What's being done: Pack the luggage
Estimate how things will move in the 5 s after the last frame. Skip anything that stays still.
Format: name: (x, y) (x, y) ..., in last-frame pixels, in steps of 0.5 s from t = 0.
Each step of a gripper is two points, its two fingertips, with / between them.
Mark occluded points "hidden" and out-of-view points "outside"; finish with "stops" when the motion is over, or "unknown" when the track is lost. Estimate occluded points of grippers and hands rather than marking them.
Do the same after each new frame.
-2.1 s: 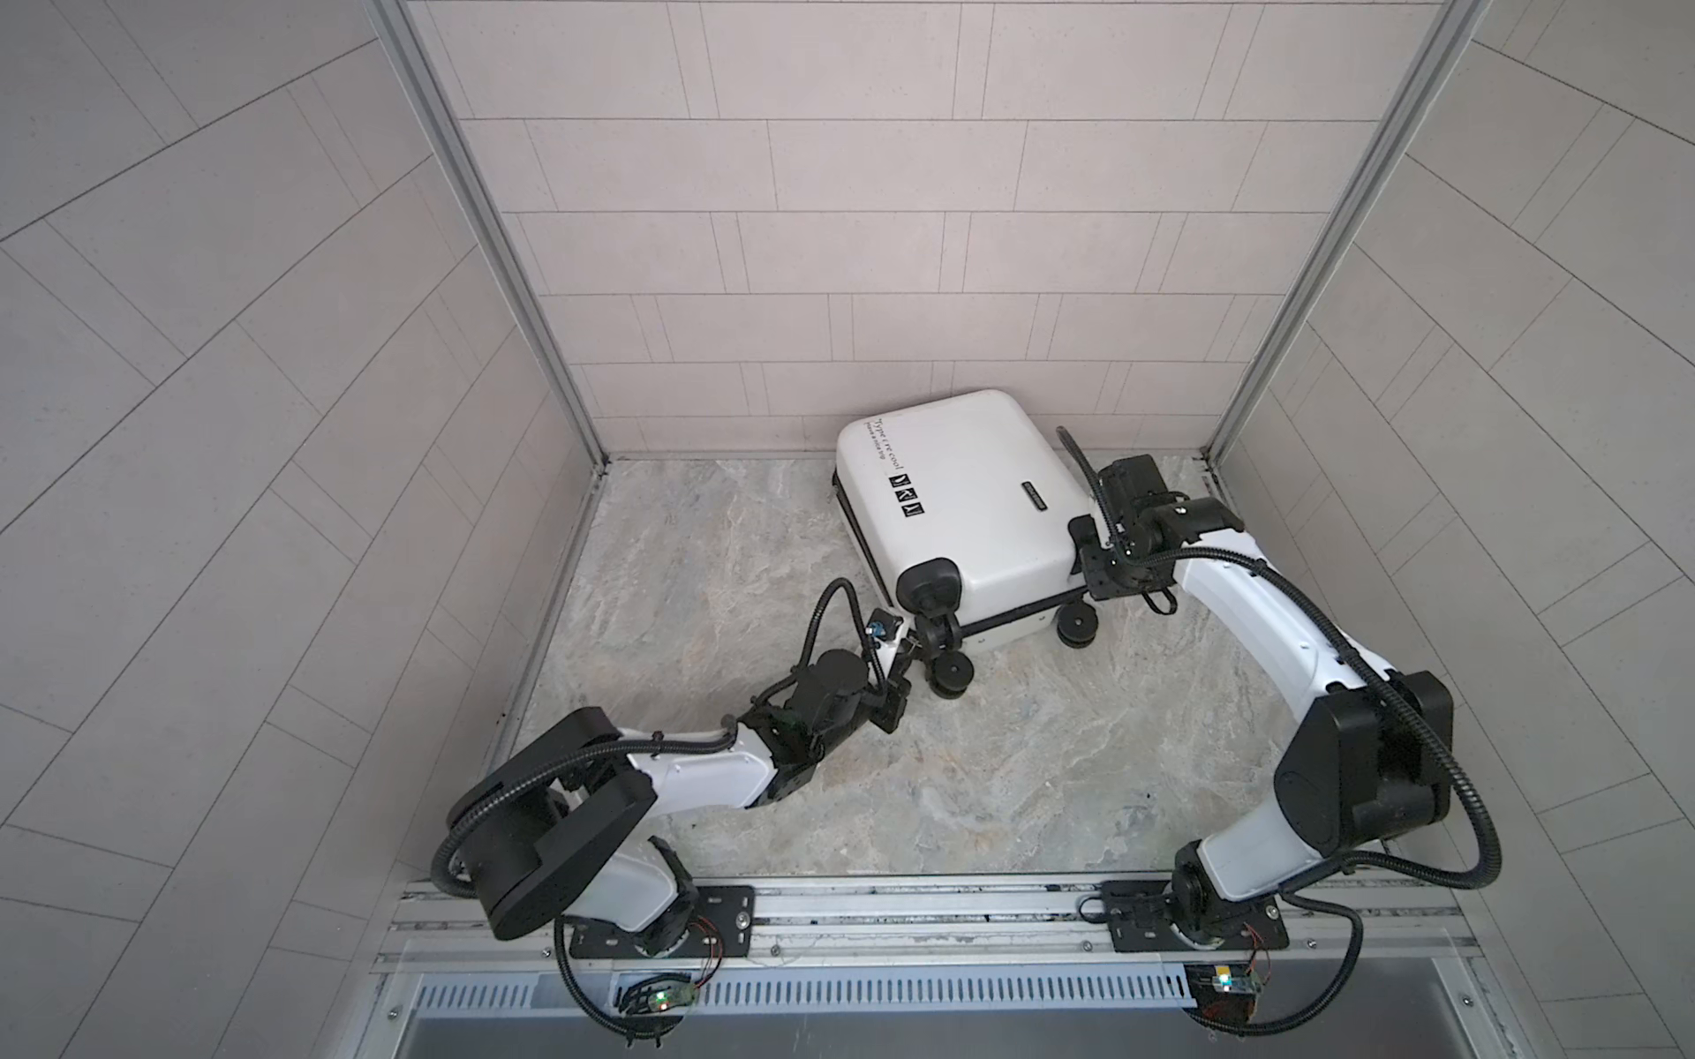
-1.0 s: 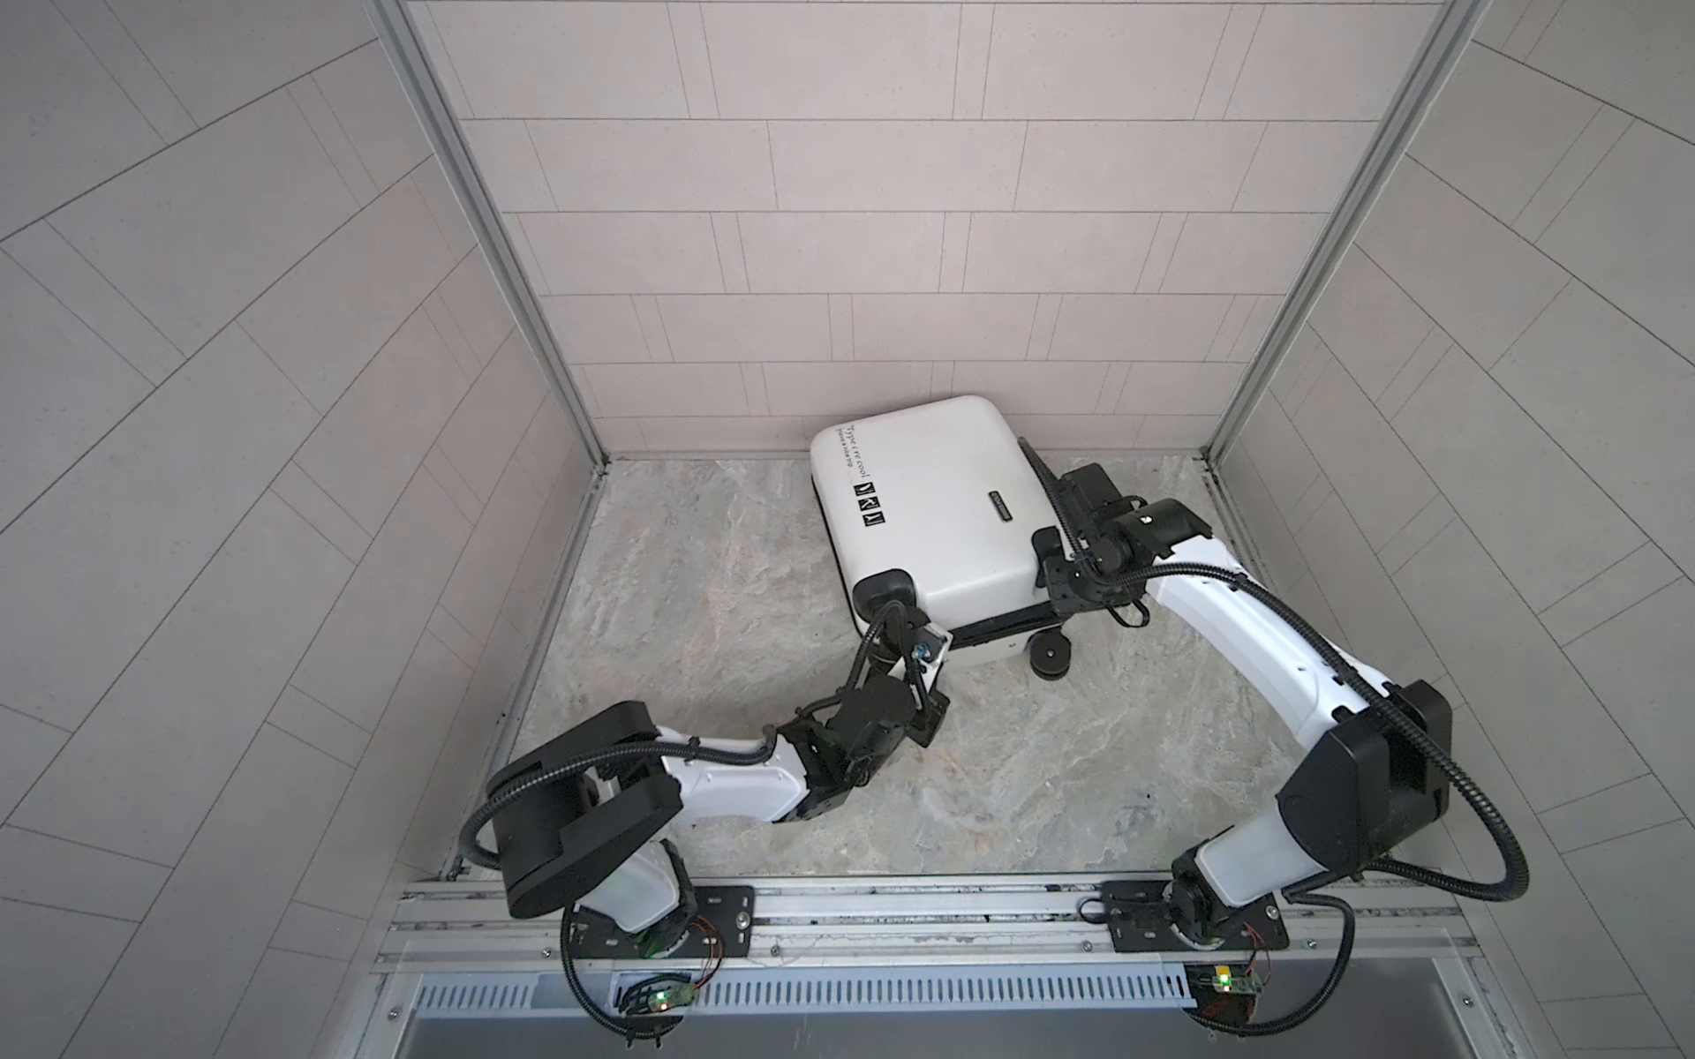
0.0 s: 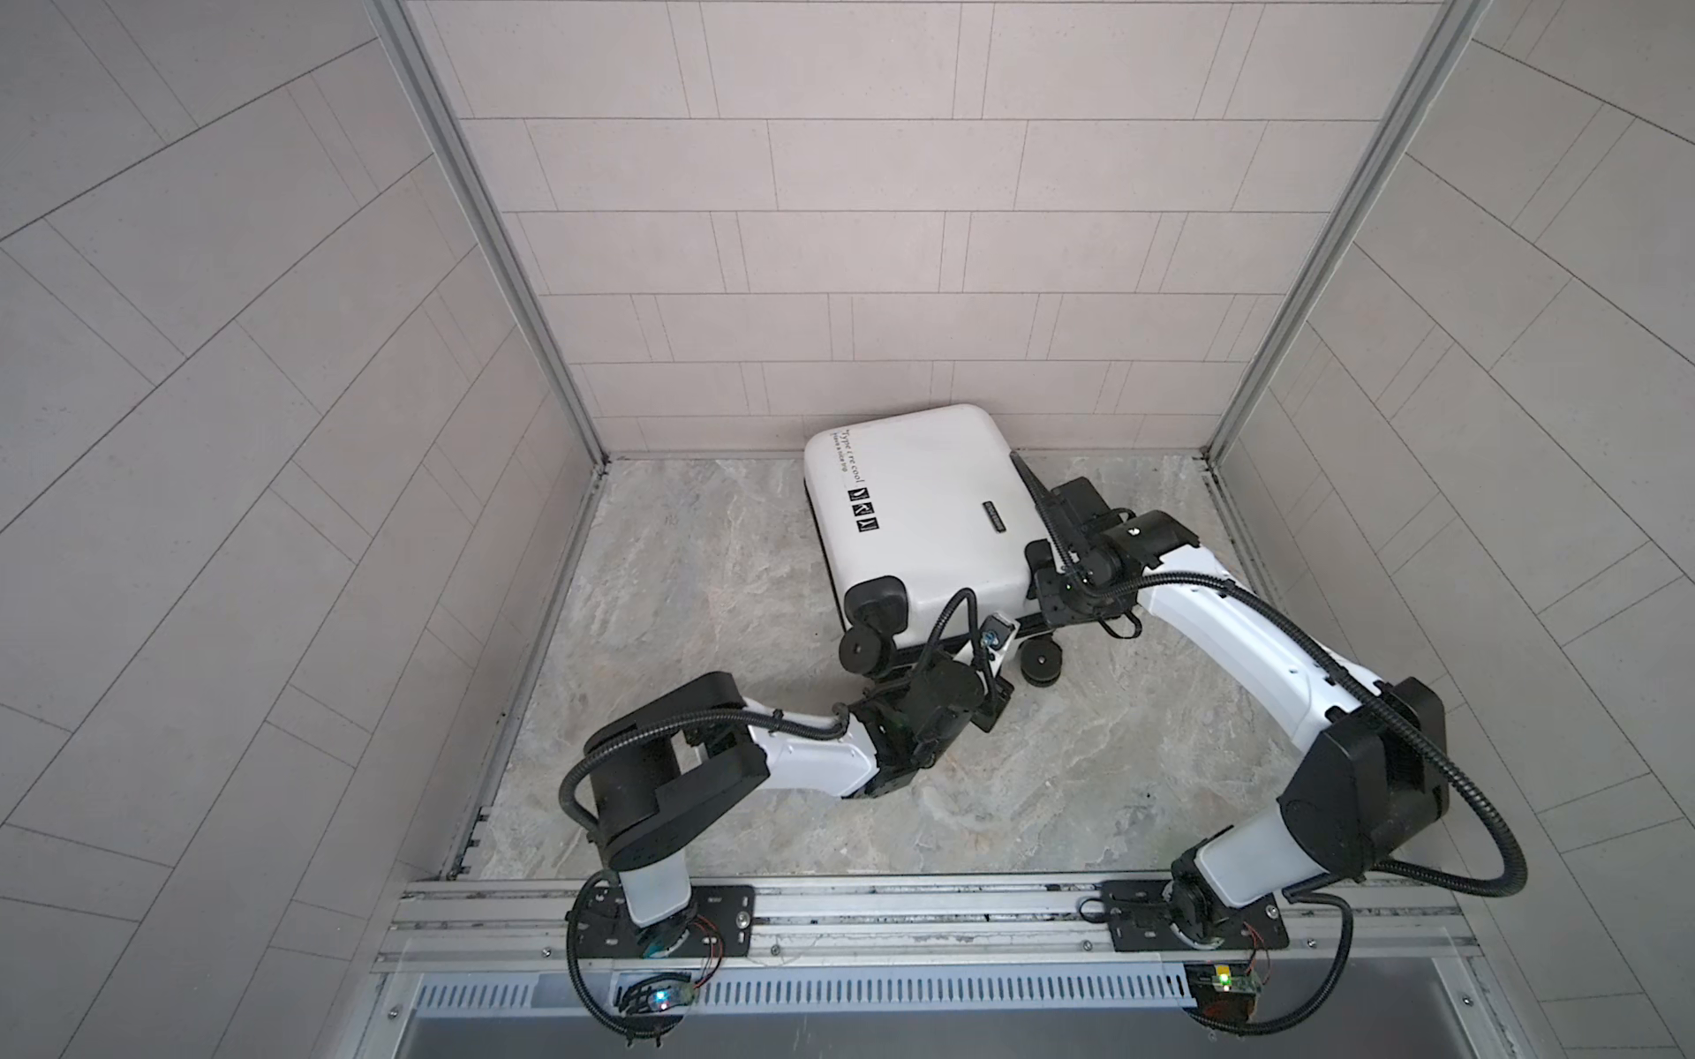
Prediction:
left gripper: (1001, 651)/(1006, 657) (1028, 641)/(1033, 646) (1046, 633)/(1054, 638) (1042, 671)/(1079, 689) (927, 659)/(965, 676) (866, 652)/(906, 667) (871, 643)/(911, 657) (858, 627)/(893, 638) (802, 606)/(837, 617) (792, 582)/(824, 593) (807, 566)/(844, 579)
right gripper: (1038, 575)/(1049, 606) (1041, 577)/(1051, 609) (1046, 577)/(1057, 609) (1031, 579)/(1037, 614) (1031, 588)/(1036, 624) (1033, 596)/(1038, 630) (1033, 596)/(1038, 630) (1022, 604)/(1028, 635) (972, 609)/(975, 643) (959, 612)/(956, 643) (956, 623)/(954, 660)

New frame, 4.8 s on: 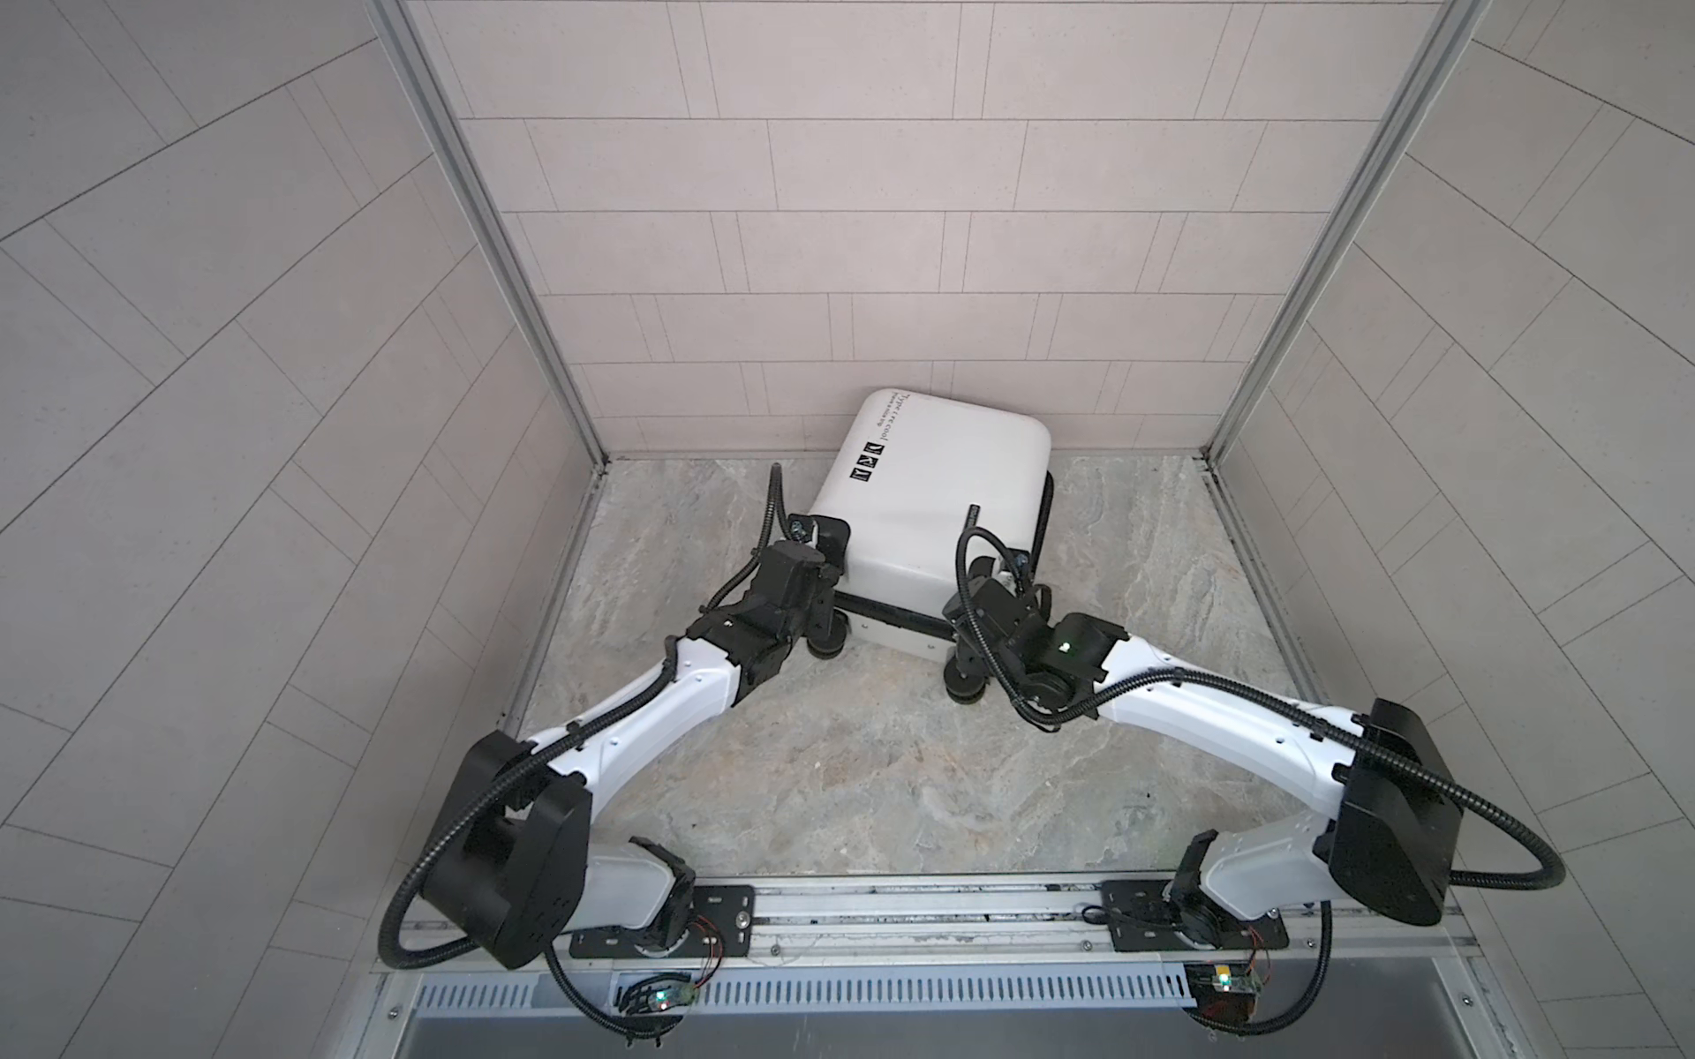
left gripper: (808, 567)/(840, 577) (805, 564)/(850, 582) (818, 588)/(866, 604) (927, 650)/(950, 674) (946, 648)/(962, 668) (948, 637)/(964, 653) (948, 634)/(961, 647) stops
right gripper: (961, 609)/(956, 641) (948, 643)/(951, 688) (977, 612)/(975, 651) (1035, 581)/(1032, 620) (1051, 575)/(1048, 614) (1051, 575)/(1049, 614) (1053, 578)/(1052, 617) (1045, 584)/(1043, 624) (1013, 598)/(1010, 634) (993, 601)/(989, 635) (986, 598)/(982, 633)

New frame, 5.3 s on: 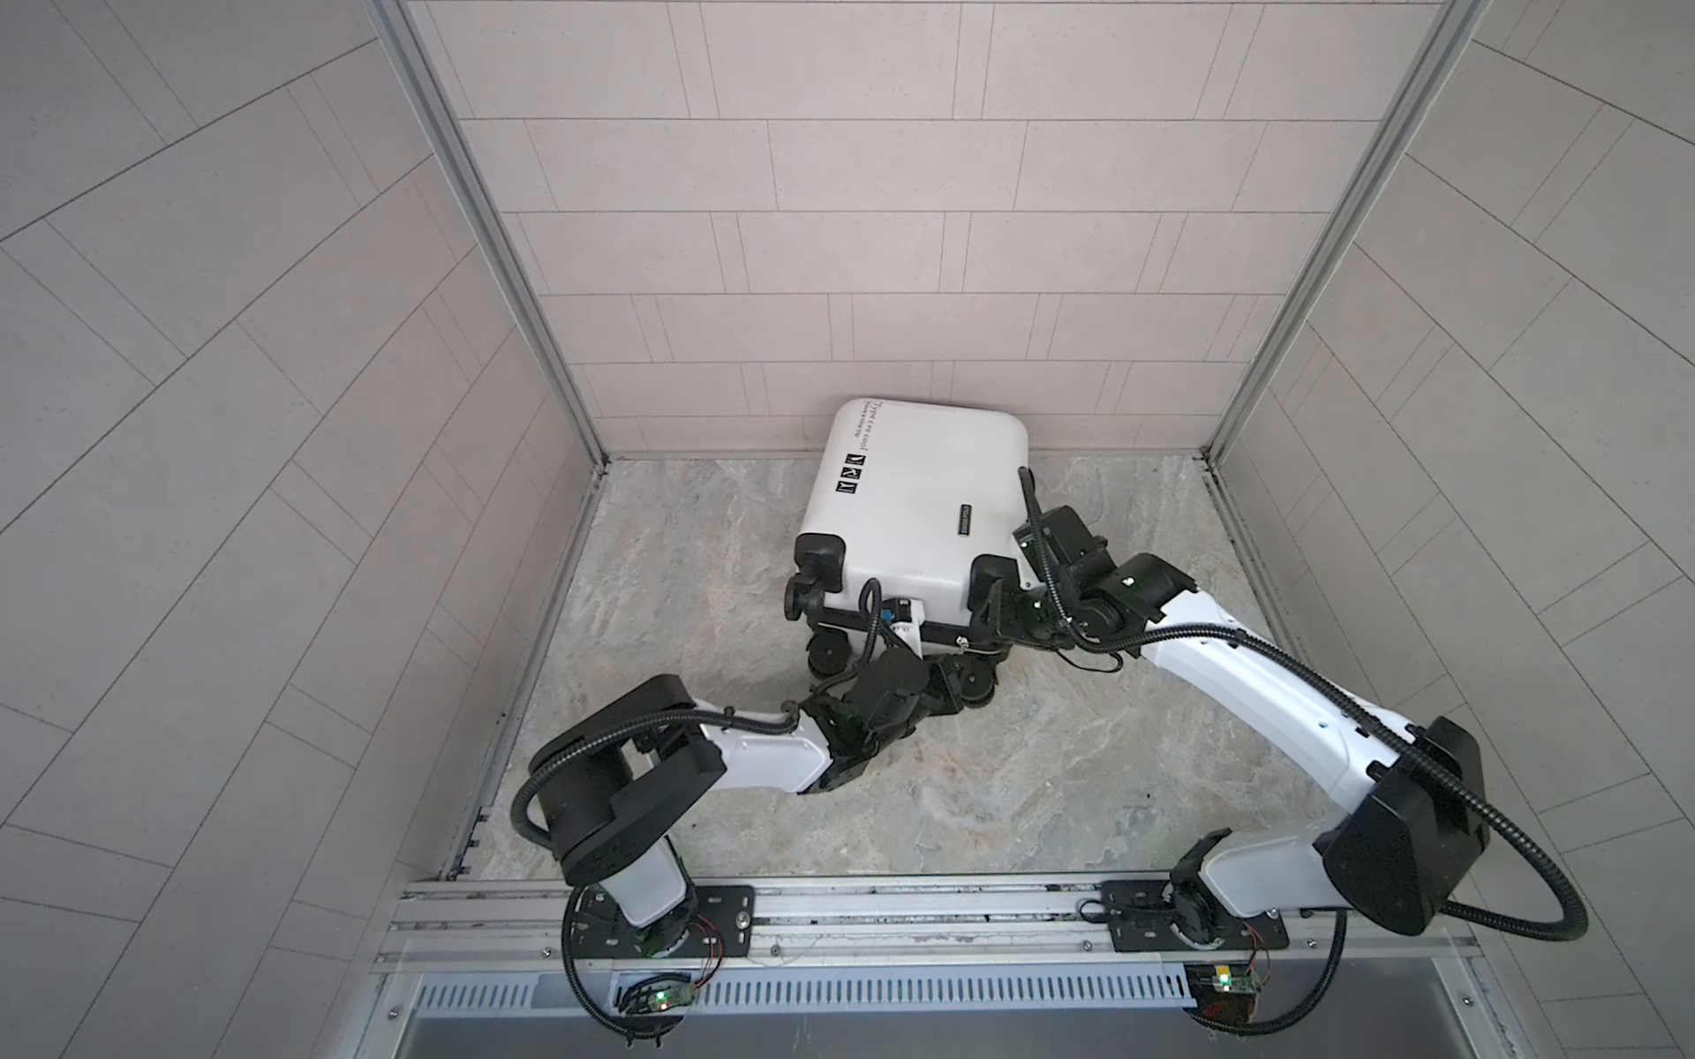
left gripper: (945, 651)/(953, 657) (964, 653)/(971, 658) (978, 651)/(988, 657) (988, 651)/(1001, 657) (1022, 678)/(1062, 694) (1007, 677)/(1048, 691) (1016, 670)/(1050, 682) (1037, 661)/(1069, 681) (1035, 635)/(1067, 654) (1019, 625)/(1049, 642) (1001, 619)/(1030, 635)
right gripper: (983, 598)/(980, 633) (977, 597)/(975, 632) (977, 596)/(975, 630) (977, 596)/(975, 630) (983, 577)/(983, 614) (1023, 567)/(1024, 605) (1058, 602)/(1059, 638) (1060, 635)/(1061, 669) (1057, 657)/(1059, 691) (1032, 658)/(1035, 691) (1012, 655)/(1015, 686)

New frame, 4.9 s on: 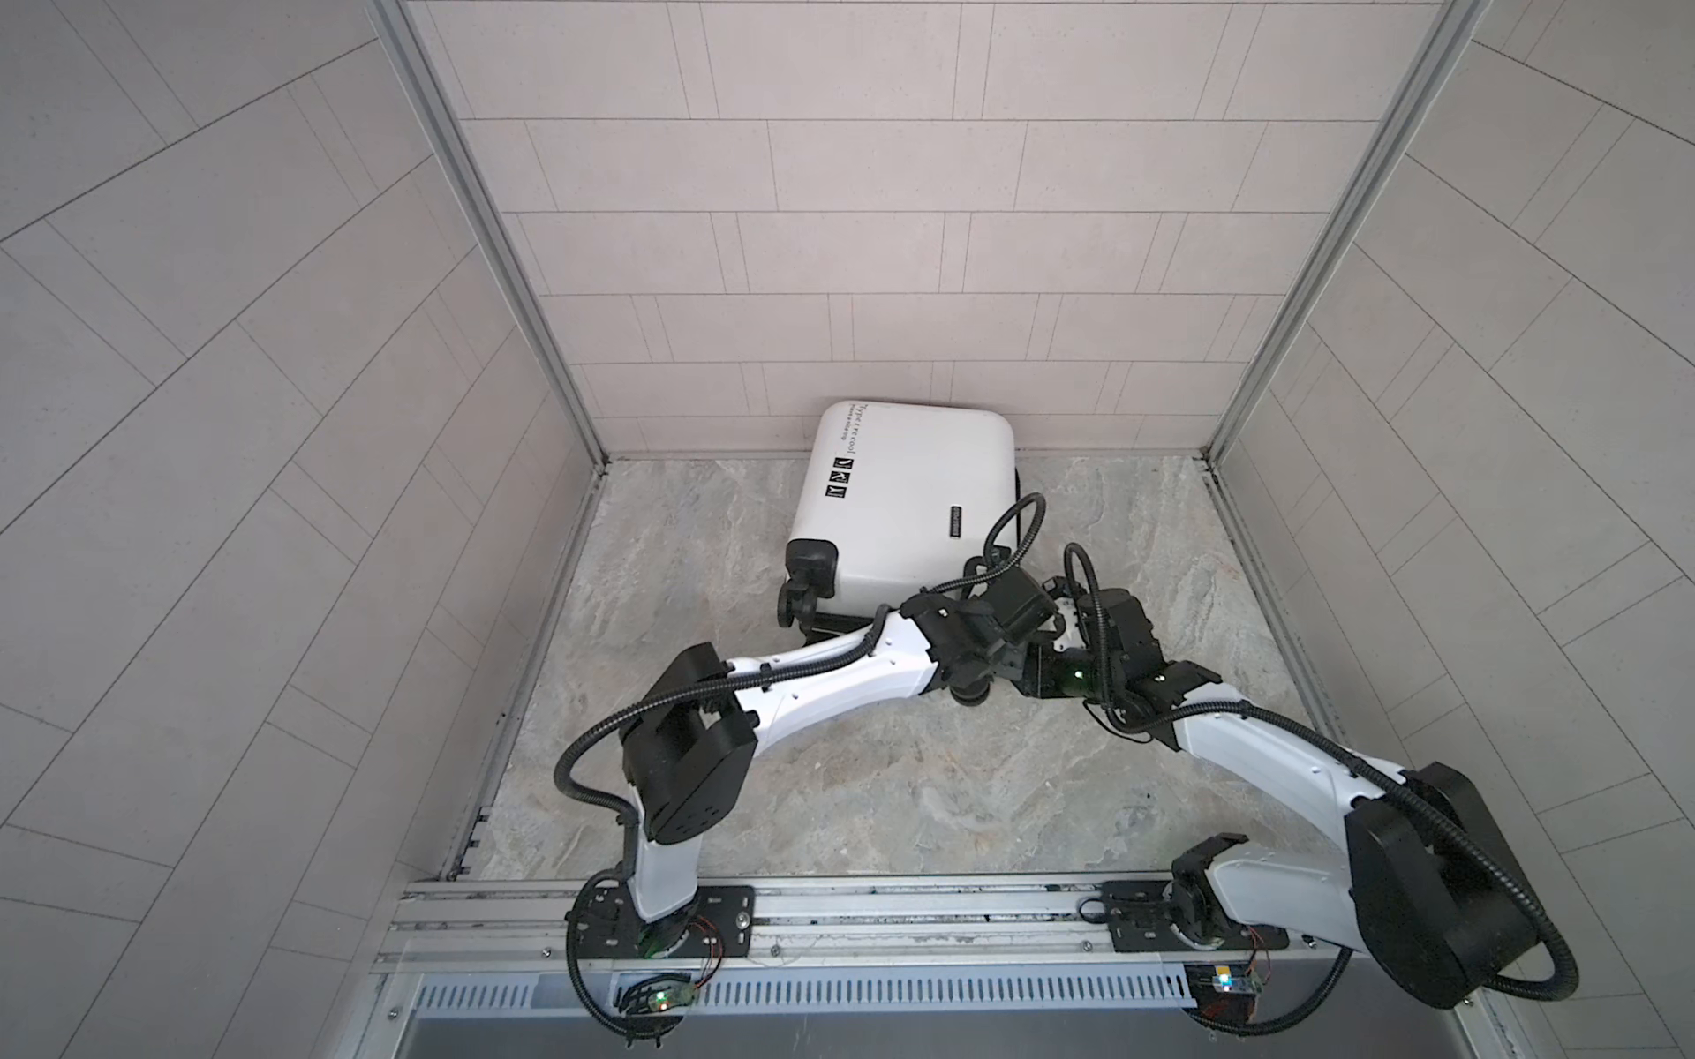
left gripper: (1006, 620)/(1035, 635) (985, 617)/(1014, 633) (985, 617)/(1014, 632) (982, 614)/(1011, 630) (980, 612)/(1009, 627) (979, 612)/(1008, 628) (975, 614)/(1004, 630) (965, 620)/(994, 636) (954, 622)/(983, 638) (946, 623)/(976, 639) (941, 627)/(970, 643)
right gripper: (1014, 657)/(1017, 688) (1006, 651)/(1009, 680) (1002, 649)/(1004, 674) (988, 649)/(990, 667) (986, 651)/(988, 664) (988, 651)/(991, 662) (993, 651)/(996, 662) (1001, 646)/(1001, 654) (1000, 625)/(1000, 633) stops

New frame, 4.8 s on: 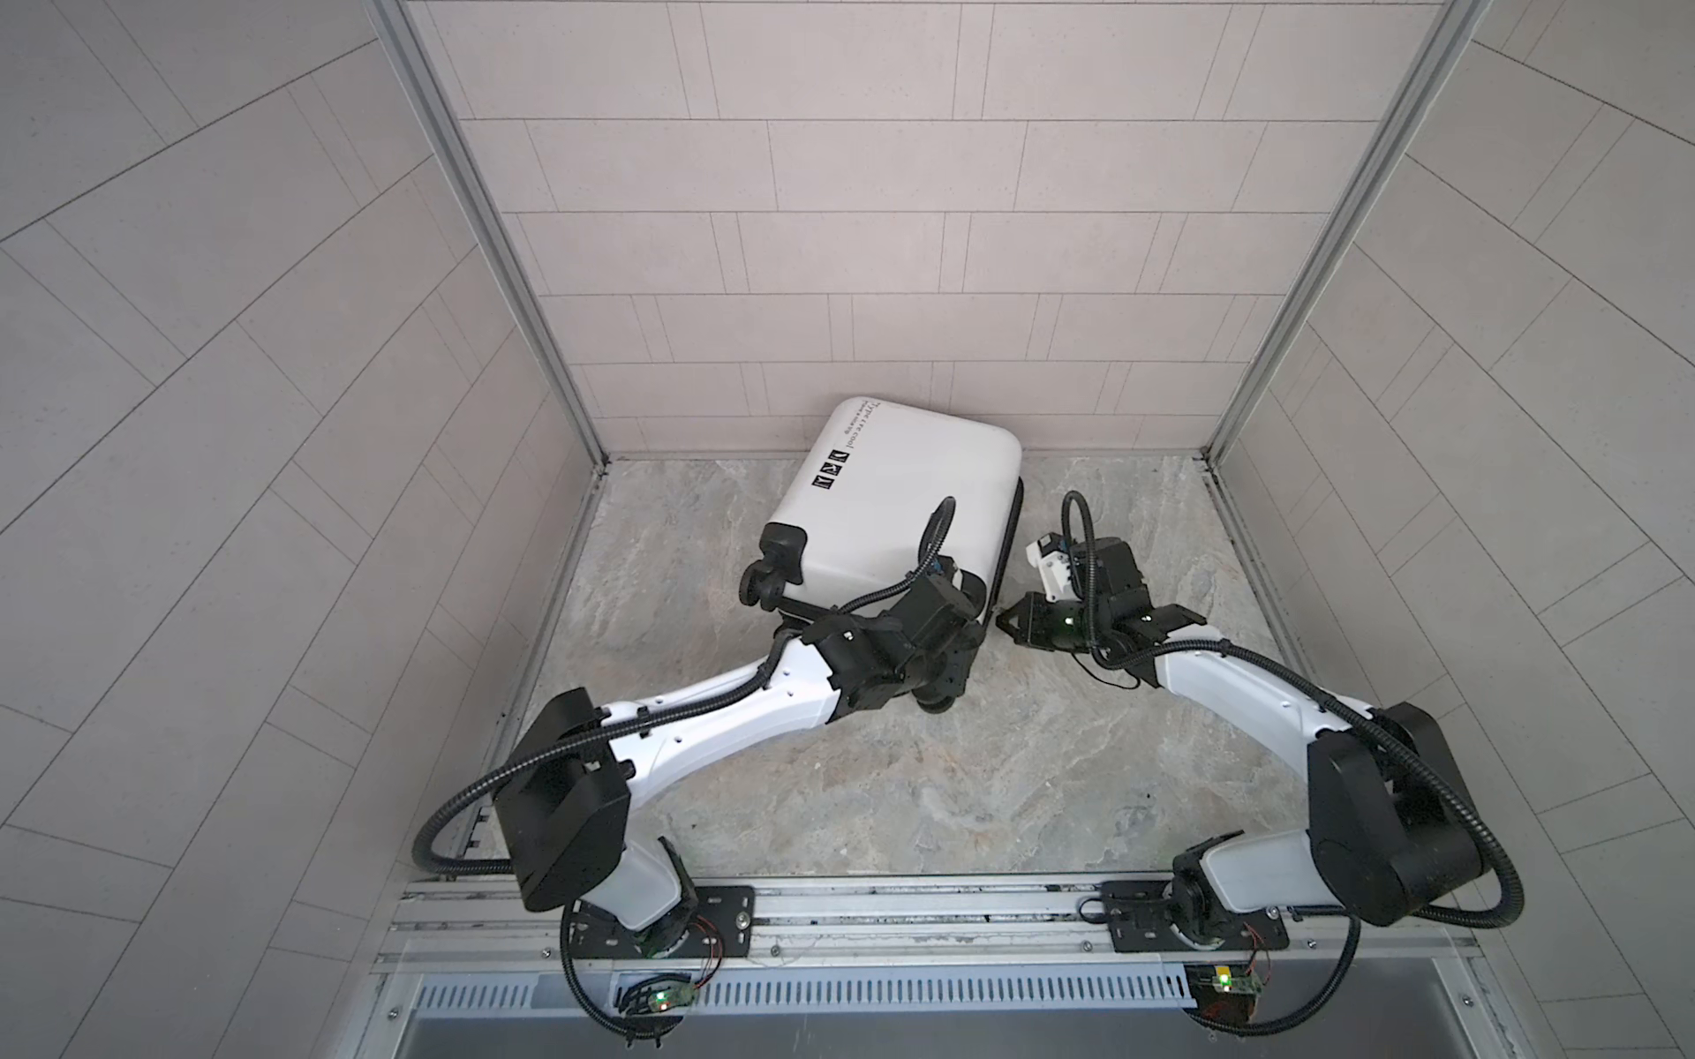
white wheeled suitcase: (890, 535) (893, 538) (895, 540) (891, 542) (870, 551) (855, 557) stops
left gripper: (943, 625)/(972, 641) (937, 630)/(966, 646) (932, 634)/(961, 650) (917, 642)/(947, 659) (869, 665)/(900, 682) (837, 680)/(869, 698) stops
right gripper: (996, 617)/(996, 625) (999, 613)/(999, 621) (1002, 613)/(1002, 621) (1004, 615)/(1005, 629) (1019, 591)/(1028, 625) (994, 608)/(1015, 652) (934, 657)/(969, 696) (918, 658)/(950, 692) (917, 652)/(933, 671) (922, 645)/(927, 653) (923, 642)/(928, 650)

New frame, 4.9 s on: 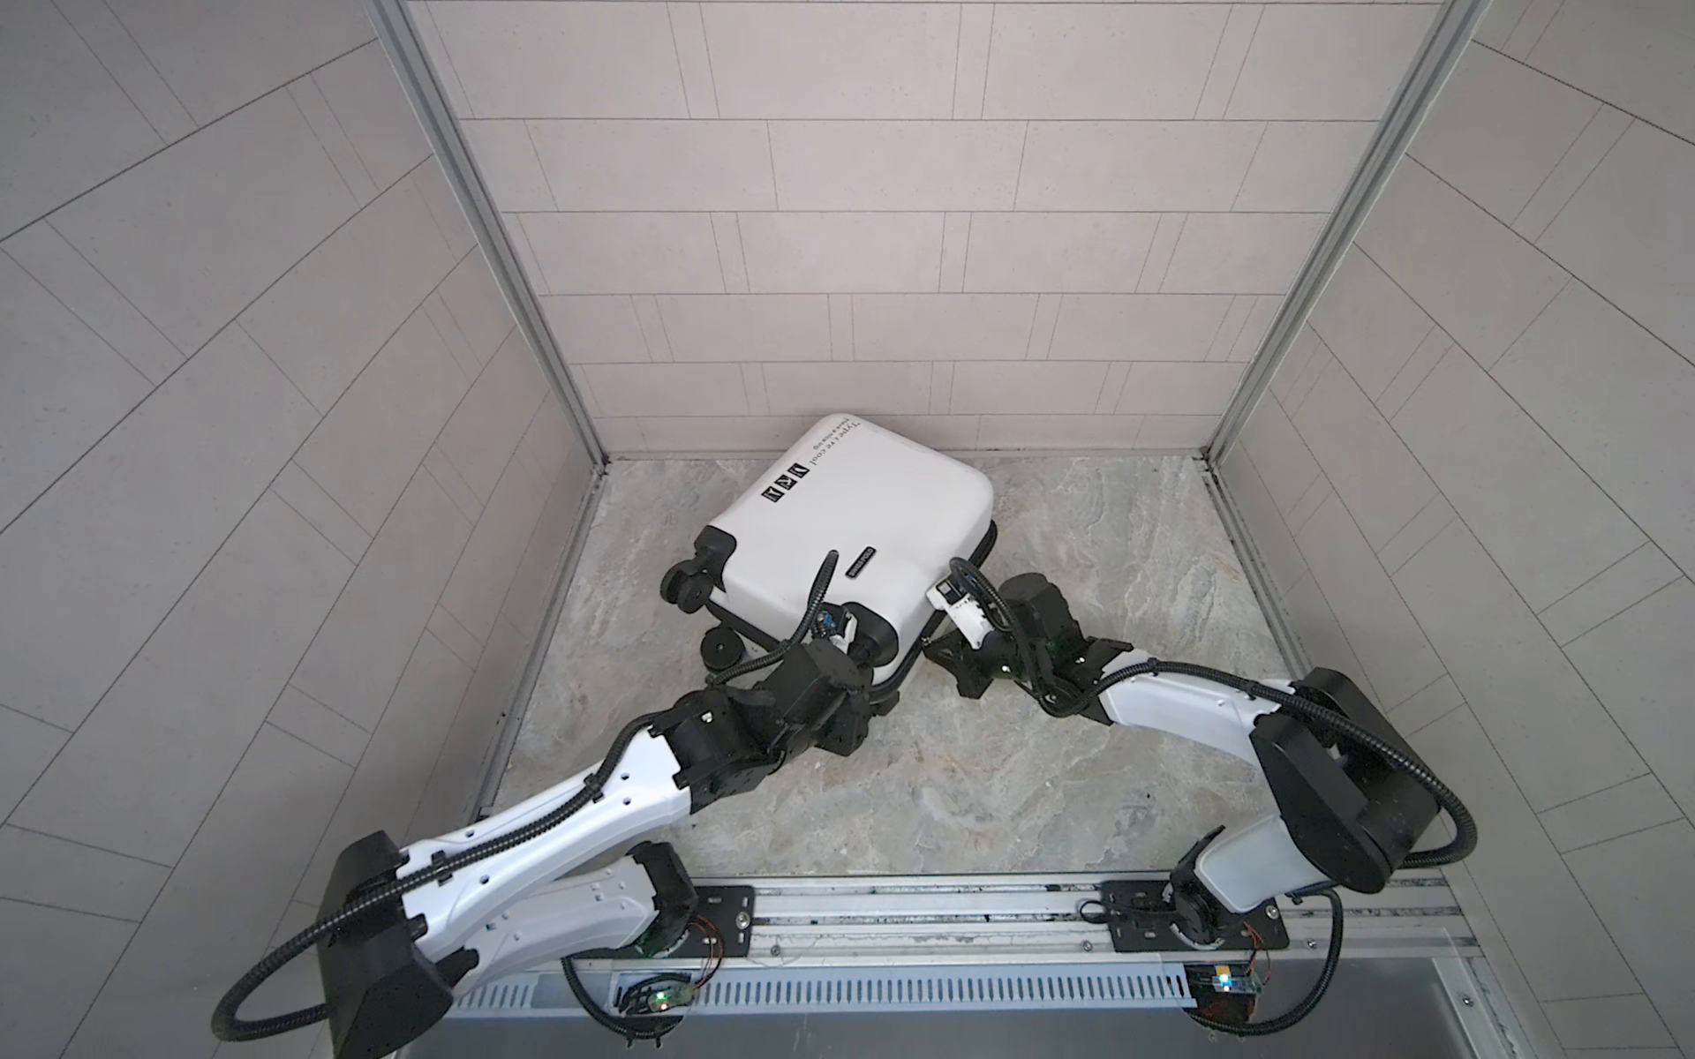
right gripper: (922, 643)/(927, 651) (931, 631)/(936, 639) (940, 620)/(946, 627) (950, 610)/(955, 618) (958, 597)/(963, 605) (968, 587)/(973, 594) (979, 572)/(982, 580) (986, 558)/(989, 566) (986, 546)/(989, 554) (980, 534)/(983, 542) (965, 517)/(968, 525)

